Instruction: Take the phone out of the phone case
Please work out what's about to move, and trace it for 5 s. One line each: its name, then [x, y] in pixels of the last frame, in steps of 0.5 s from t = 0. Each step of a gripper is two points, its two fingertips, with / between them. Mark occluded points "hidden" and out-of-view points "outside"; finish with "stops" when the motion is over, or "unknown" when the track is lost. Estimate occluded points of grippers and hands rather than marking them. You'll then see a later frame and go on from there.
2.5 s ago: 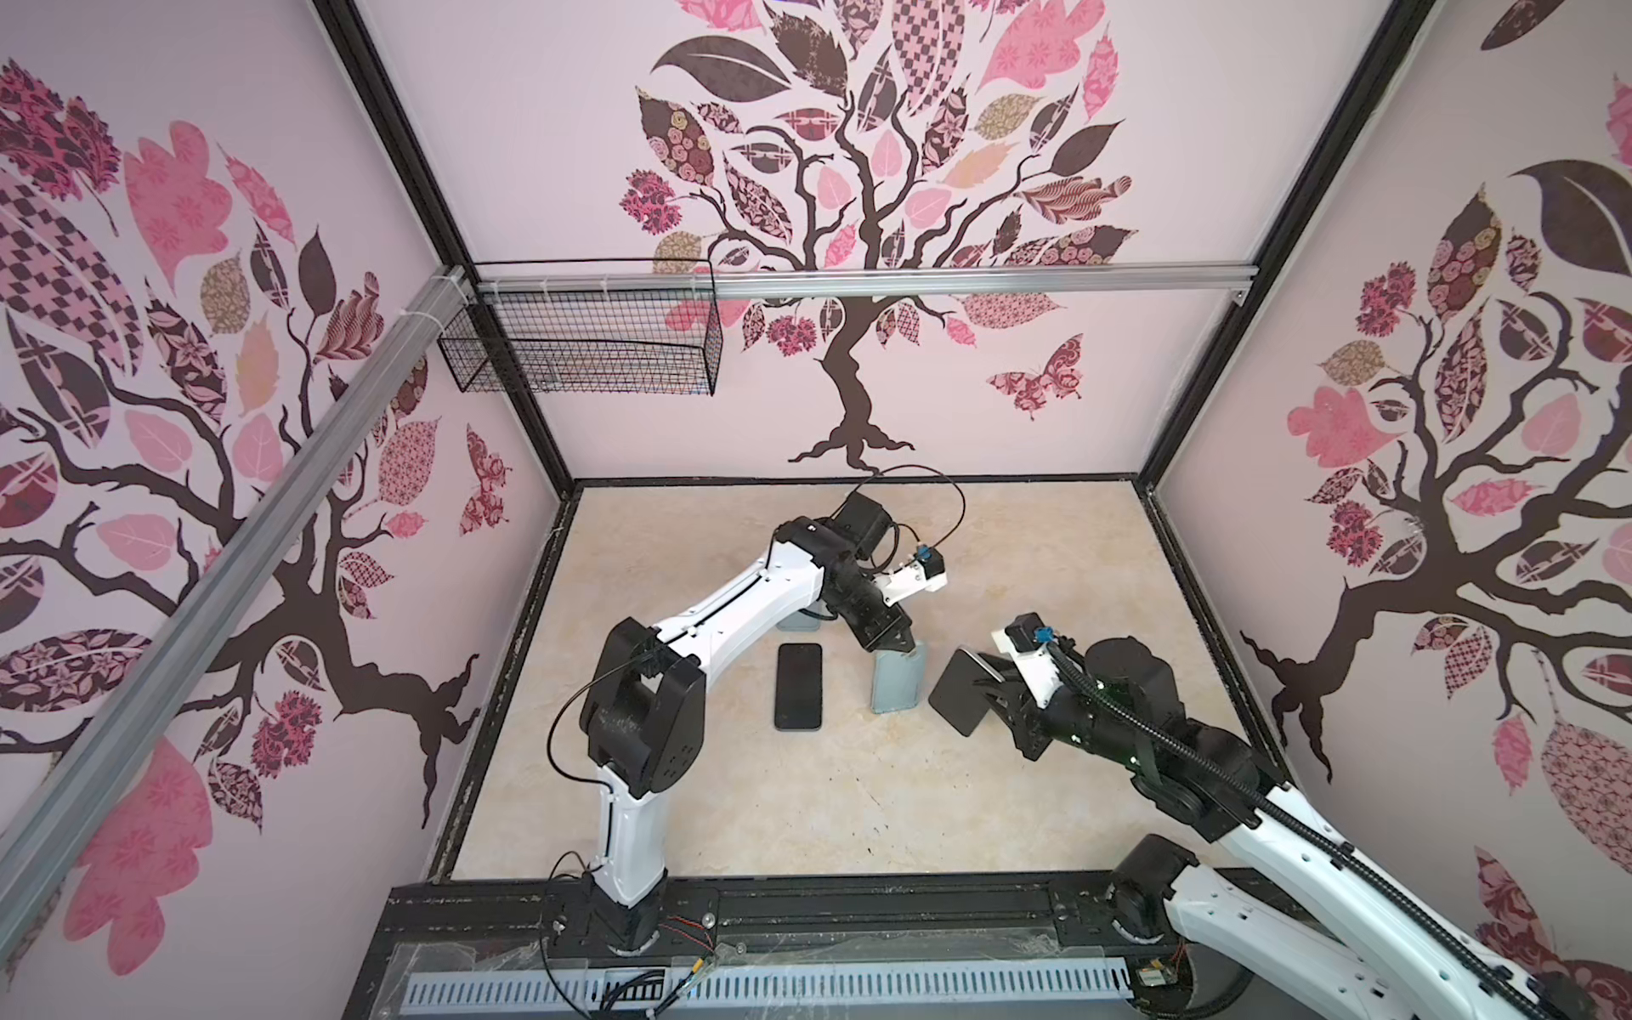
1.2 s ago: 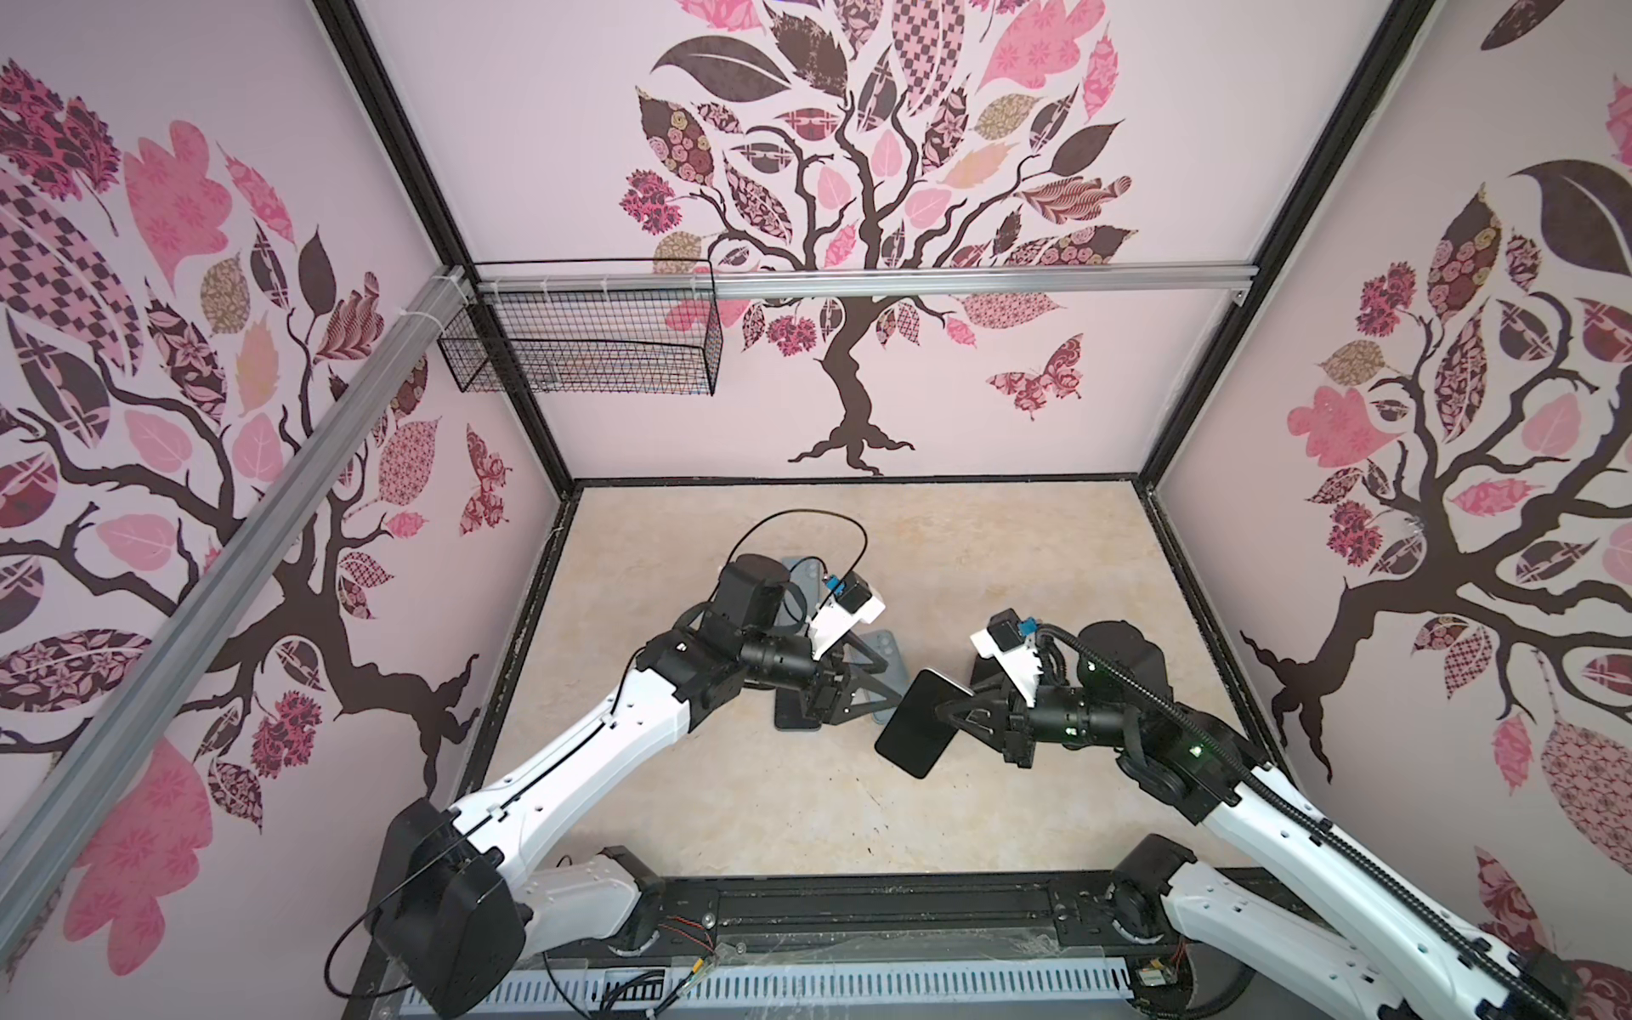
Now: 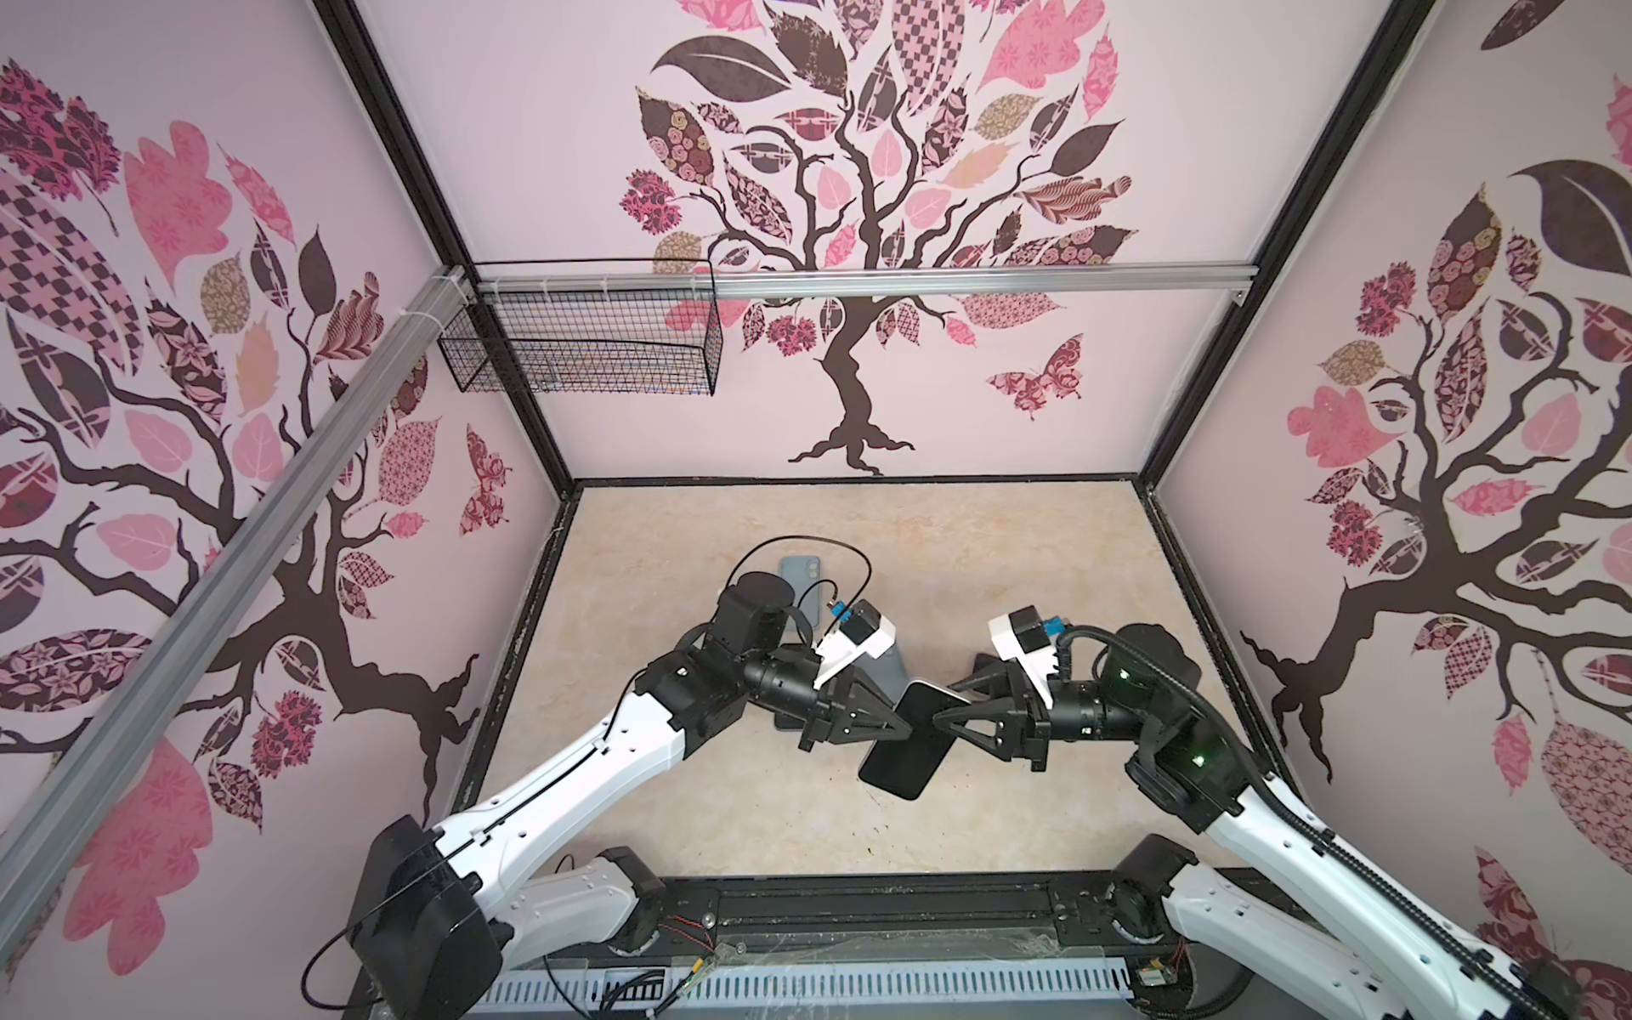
black phone: [913, 739] [922, 708] [931, 691] [931, 697] [932, 700] [949, 686] [972, 676] [973, 685] [969, 688] [965, 697] [964, 701]
robot's left gripper: [909, 729]/[909, 732] [917, 680]/[917, 683] [921, 681]/[921, 684] [922, 681]/[922, 685] [901, 657]/[916, 682] [842, 661]/[873, 674] [833, 673]/[861, 677] [852, 682]/[875, 682] stops
robot's right gripper: [935, 721]/[933, 700] [945, 703]/[942, 680] [942, 697]/[938, 683] [940, 693]/[939, 687] [937, 703]/[937, 698] [944, 677]/[948, 676] [977, 674]/[983, 674] [970, 668]/[976, 668] [968, 679]/[974, 679] stops

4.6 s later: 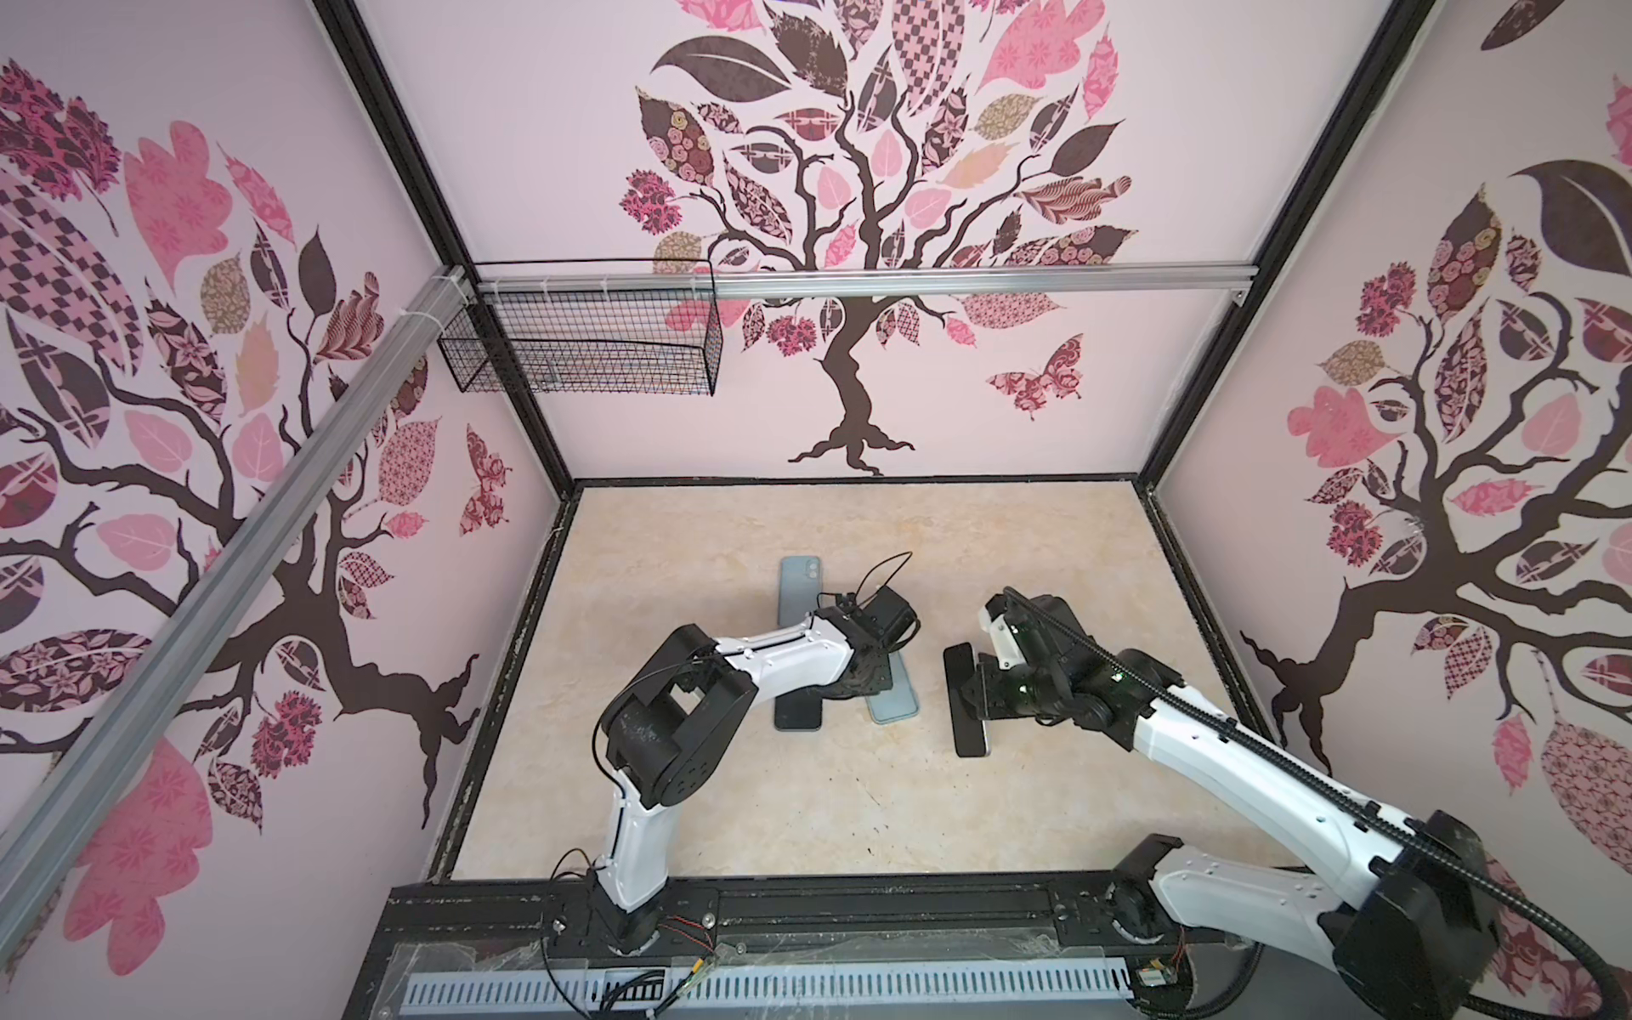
black phone: [964, 699] [964, 701] [962, 703] [940, 699] [912, 692] [885, 686] [870, 688] stops
light blue phone case: [885, 676] [882, 678] [861, 678] [848, 678] [837, 677] [826, 676] [824, 679] [824, 681] [825, 682] [826, 683] [826, 668]
robot's left gripper: [851, 680]/[864, 679] [855, 680]/[861, 679] [839, 674]/[840, 674] [821, 655]/[822, 655] [809, 658]/[810, 659] [803, 660]/[804, 661] [802, 664]/[803, 664] [800, 670]/[802, 671] [800, 670]/[801, 670] [802, 669]/[803, 669] [803, 651]/[804, 651]
robot's right gripper: [965, 691]/[971, 691] [966, 693]/[971, 693] [965, 697]/[970, 697] [923, 682]/[927, 683] [906, 675]/[909, 677] [888, 673]/[891, 675] [871, 675]/[874, 677] [870, 672]/[873, 674] [865, 667]/[876, 675] [873, 664]/[888, 675] [877, 659]/[893, 669]

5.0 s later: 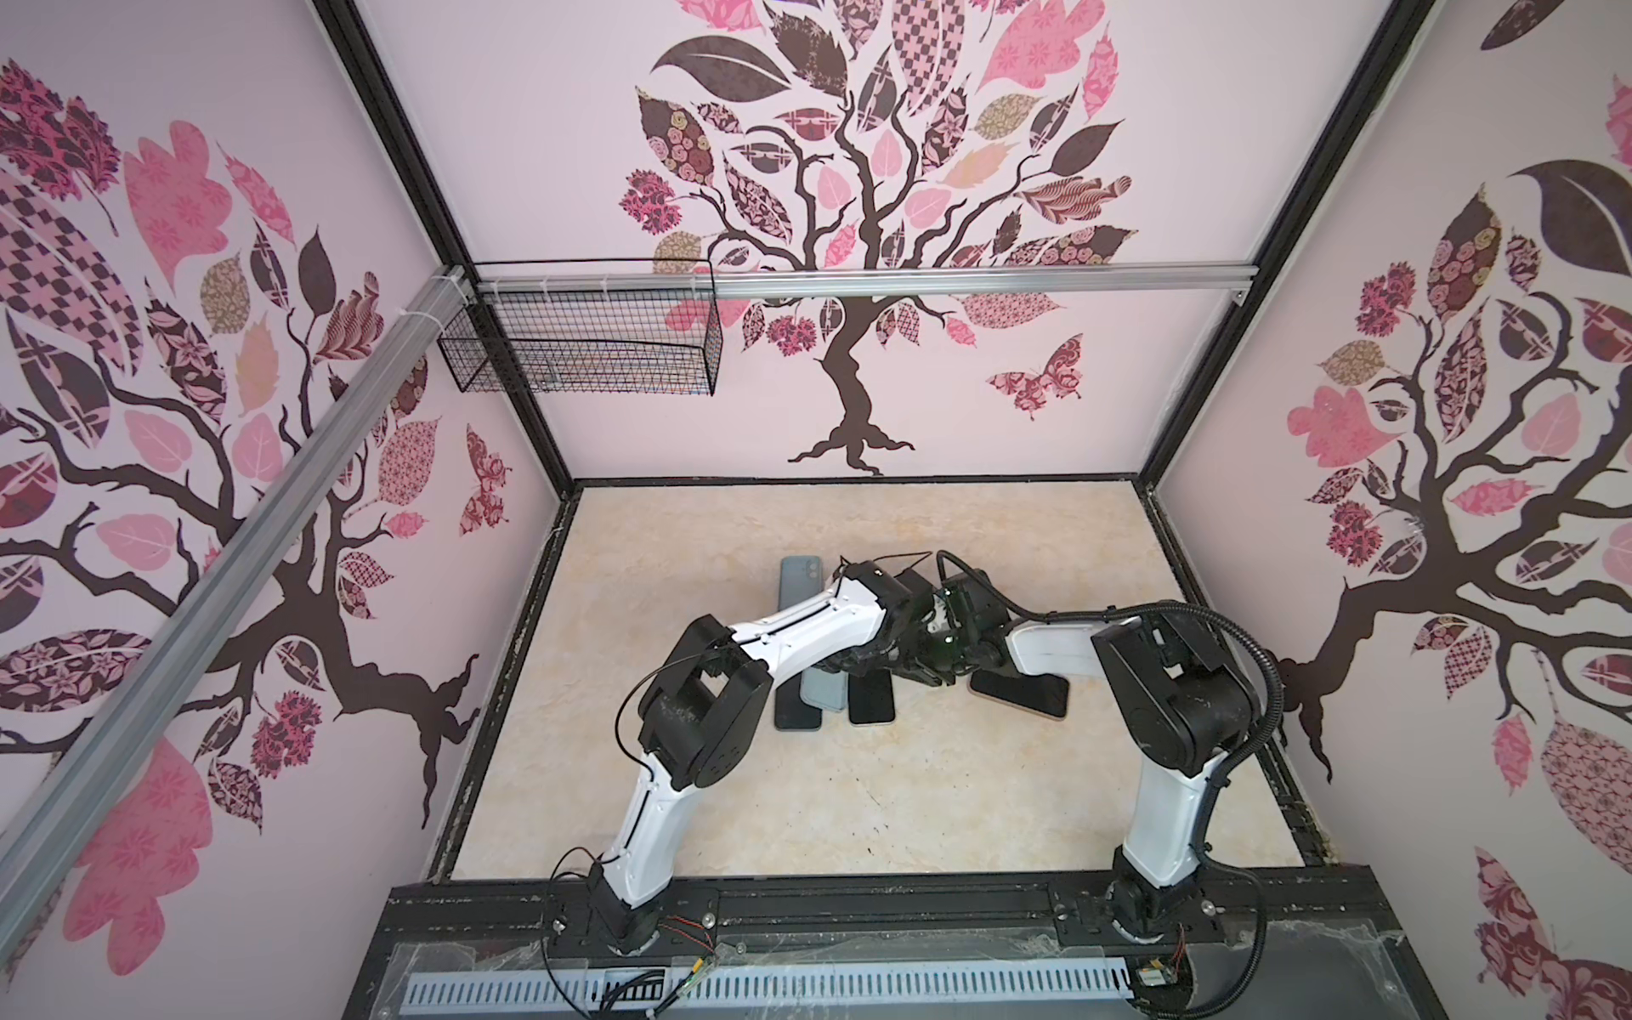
light blue phone case: [826, 668] [819, 650] [813, 640] [821, 629] [831, 602] [852, 575] [857, 583] stops
robot's left gripper: [803, 650]/[804, 651] [793, 629]/[794, 629] [787, 621]/[788, 621] [787, 615]/[788, 615] [803, 585]/[804, 585] [825, 568]/[826, 568] [832, 575]/[833, 575] [828, 582]/[829, 582] [825, 580]/[840, 580] [831, 544]/[851, 543] [802, 599]/[837, 598]
robot's right gripper: [877, 659]/[893, 669] [882, 660]/[898, 670] [877, 666]/[893, 676] [870, 671]/[885, 680] [920, 640]/[942, 649] [964, 651]/[1008, 662] [984, 662]/[1037, 673] [984, 663]/[1038, 674] [983, 663]/[1039, 674] [982, 670]/[1043, 682] [983, 644]/[1040, 661]

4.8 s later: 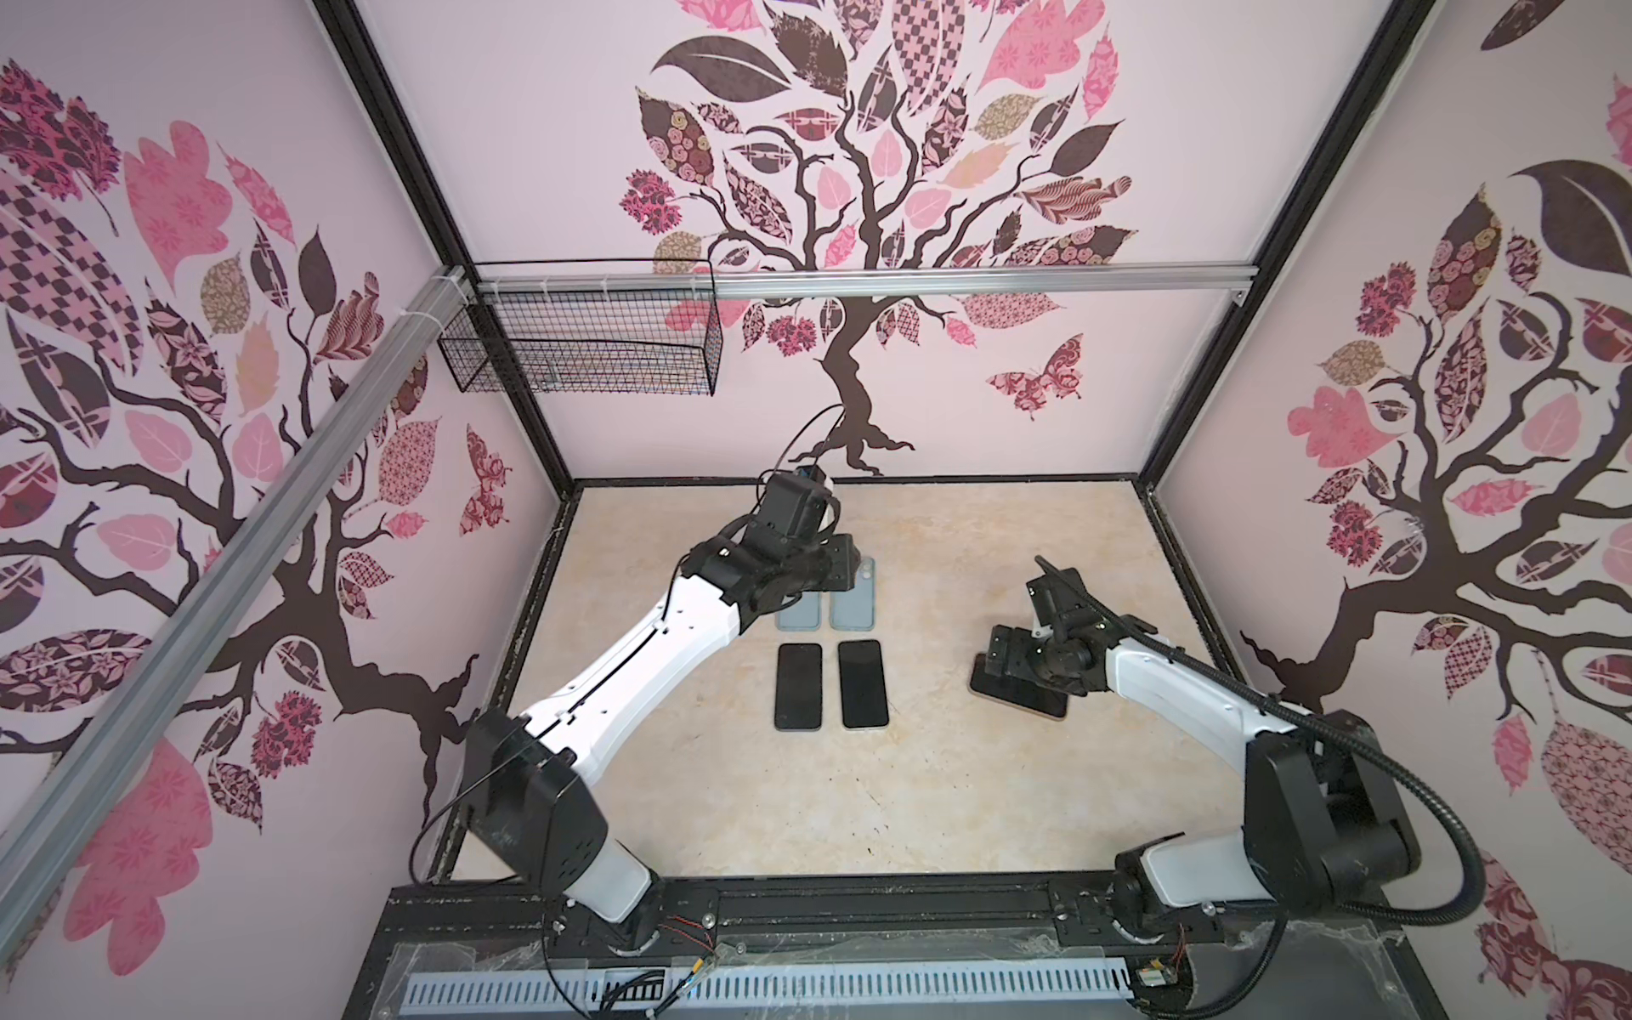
phone in pink case: [1020, 683] [1020, 683] [1020, 683] [1007, 691] [995, 699] [990, 699] [986, 697] [985, 699] [993, 709] [987, 713] [978, 713]
robot's left gripper: [828, 557]/[856, 556] [766, 619]/[818, 616] [736, 619]/[798, 607] [737, 608]/[800, 602] [743, 613]/[805, 607] [743, 617]/[805, 611] [739, 629]/[801, 622] [730, 635]/[790, 624] [840, 676]/[889, 676] [924, 718]/[964, 724] [948, 728]/[971, 732]
robot's right gripper: [988, 657]/[1047, 673] [980, 633]/[1035, 651] [982, 642]/[1037, 660] [981, 655]/[1036, 674] [961, 688]/[1018, 699] [952, 687]/[1012, 689] [950, 677]/[1002, 675] [954, 674]/[1000, 674] [974, 678]/[1014, 700] [970, 672]/[999, 704] [969, 672]/[996, 706]

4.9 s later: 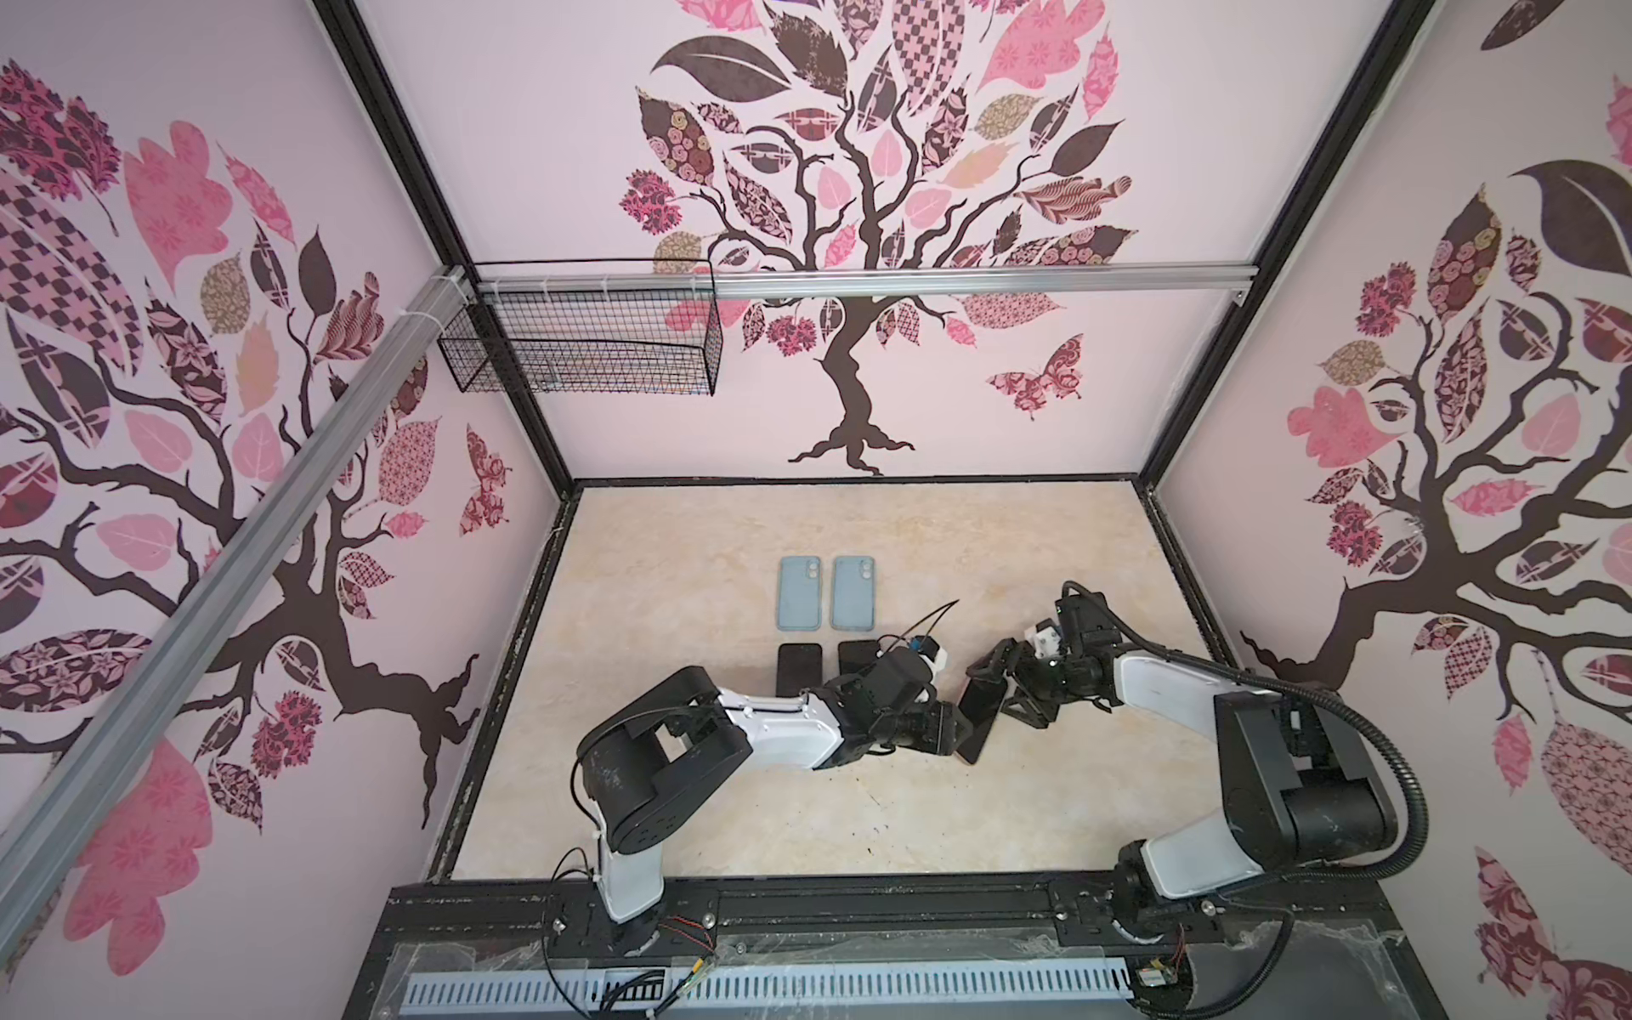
phone in pink case: [979, 714] [973, 708] [972, 706] [952, 665] [914, 667] [905, 691] [907, 709] stops
robot's left gripper: [945, 725]/[970, 729] [958, 728]/[970, 730] [959, 725]/[963, 725] [929, 680]/[933, 682] [891, 690]/[894, 694] [879, 709]/[882, 714] [875, 730]/[877, 736] stops
robot's right gripper: [969, 672]/[997, 706] [968, 668]/[988, 707] [972, 665]/[991, 705] [1009, 592]/[1046, 623] [1001, 598]/[1028, 595] [965, 644]/[976, 612] [964, 670]/[964, 630] [957, 697]/[950, 662] [953, 687]/[948, 666] [942, 687]/[937, 671] [937, 685]/[934, 674]

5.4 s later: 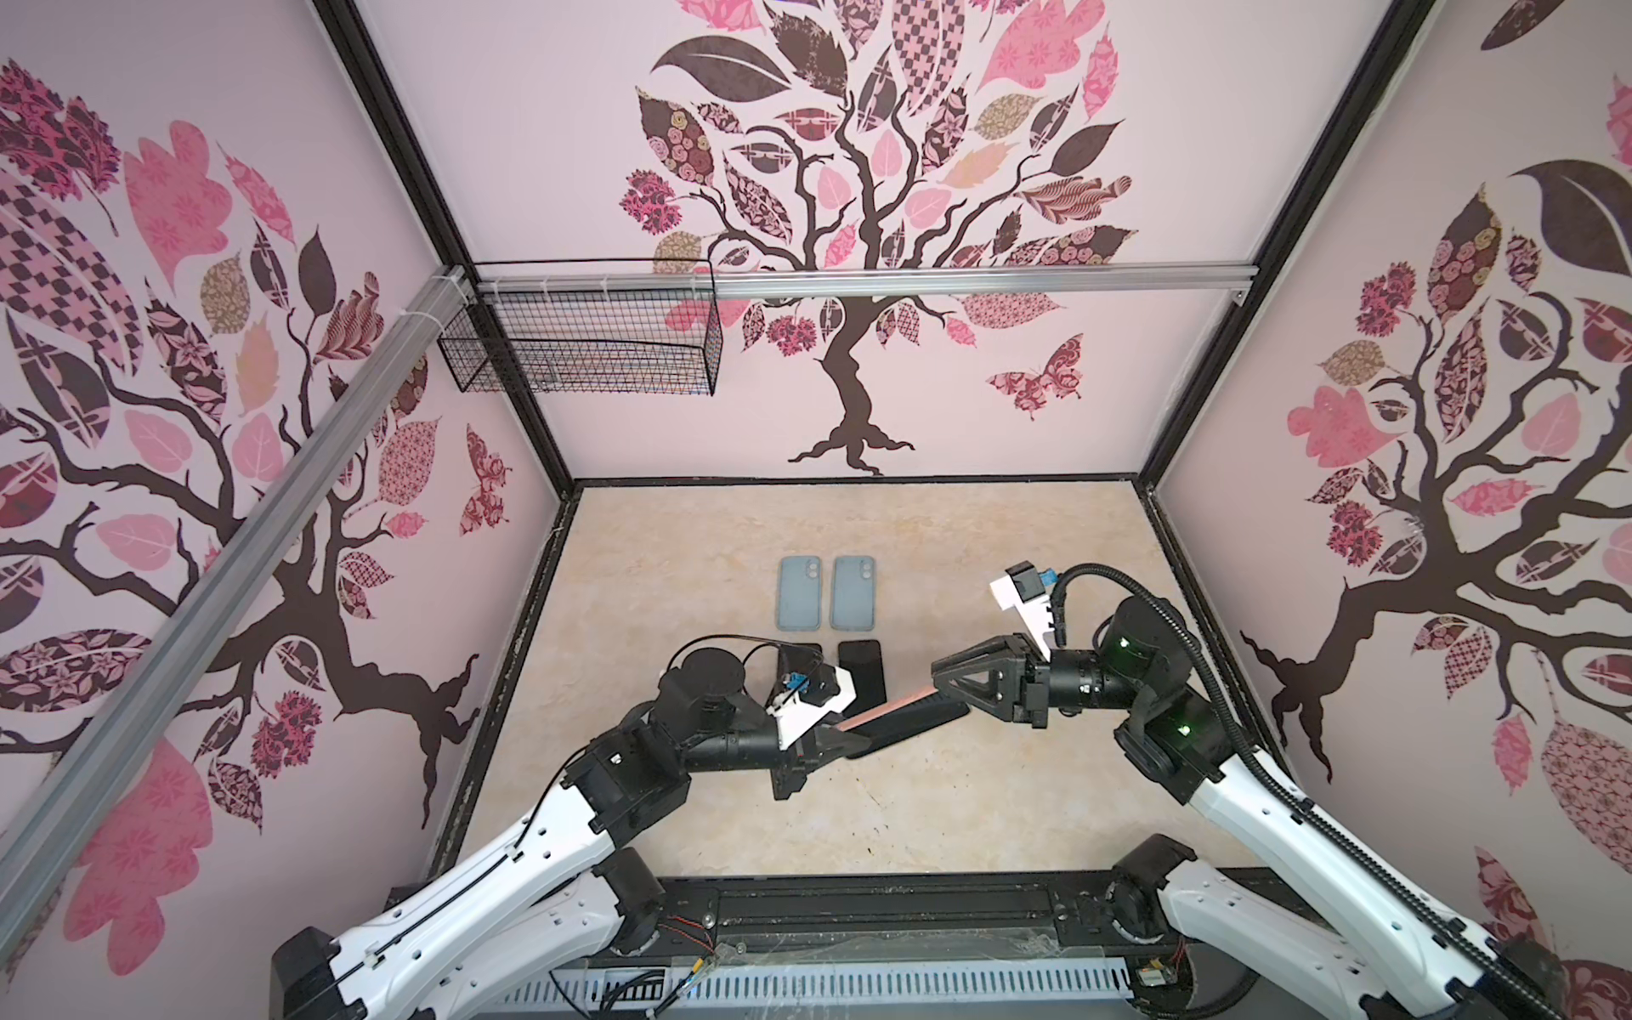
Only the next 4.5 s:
phone in pink case: [900, 717] [893, 719] [896, 711] [898, 704] [899, 705] [897, 707] [885, 711] [874, 712] [860, 679] [875, 622]
robot's left gripper: [868, 736]/[870, 742] [862, 738]/[864, 744] [866, 724]/[868, 731] [870, 724]/[872, 731] [869, 726]/[871, 733] [865, 730]/[867, 737] [847, 720]/[849, 727] [847, 726]/[848, 733] [837, 700]/[839, 707] [861, 654]/[864, 659]
robot's right gripper: [934, 681]/[931, 673] [926, 677]/[926, 674] [947, 661]/[947, 645] [941, 680]/[936, 658] [940, 676]/[937, 663] [932, 673]/[930, 666] [921, 672]/[921, 669] [918, 665]/[920, 663] [944, 648]/[960, 641] [939, 673]/[942, 654]

